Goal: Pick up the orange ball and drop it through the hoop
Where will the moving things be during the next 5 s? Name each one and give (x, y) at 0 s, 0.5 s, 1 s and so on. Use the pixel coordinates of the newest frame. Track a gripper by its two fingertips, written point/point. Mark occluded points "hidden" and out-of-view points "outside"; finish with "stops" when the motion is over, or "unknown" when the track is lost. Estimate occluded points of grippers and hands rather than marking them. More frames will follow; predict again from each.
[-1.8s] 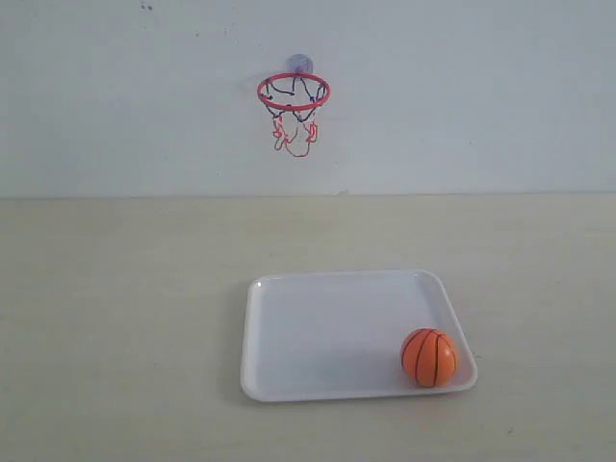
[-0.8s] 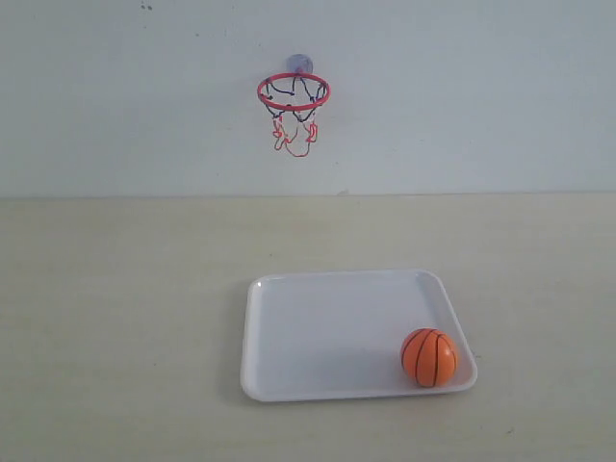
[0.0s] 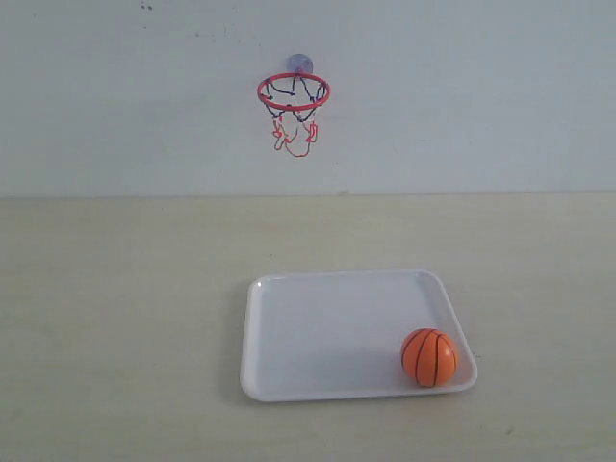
small orange basketball: (429, 357) (429, 357) (429, 357) (429, 357) (429, 357) (429, 357) (430, 357) (405, 236) (387, 175) (383, 133) (368, 87)
robot's right gripper: outside outside (539, 244)/(539, 244) (462, 251)/(462, 251) (402, 324)/(466, 300) (398, 366)/(461, 345) (398, 360)/(451, 345) (381, 235)/(423, 224) (360, 137)/(401, 130) (369, 123)/(404, 121) (389, 102)/(422, 104)

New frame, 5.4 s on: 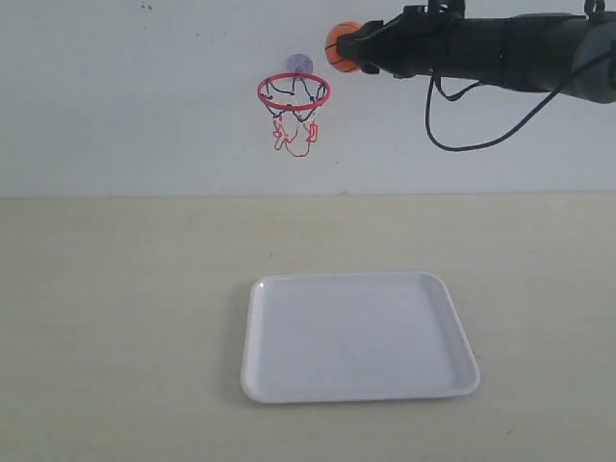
small orange basketball: (347, 47) (329, 53) (311, 58) (298, 88) (289, 133) (280, 178) (213, 195) (125, 209) (65, 237) (36, 270) (23, 305)
robot's right gripper: (337, 48)/(365, 46) (313, 44)/(341, 38) (283, 62)/(312, 55) (297, 62)/(326, 55) (300, 62)/(329, 55) (296, 63)/(334, 55) (338, 51)/(338, 50) (477, 132)/(478, 132) outside outside outside

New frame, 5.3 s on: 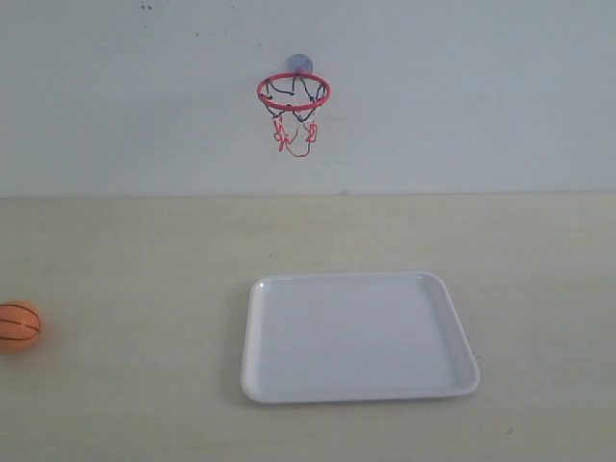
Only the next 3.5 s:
small orange basketball: (14, 326) (43, 340) (72, 354) (57, 346) (56, 330) (57, 321) (58, 328) (53, 338)

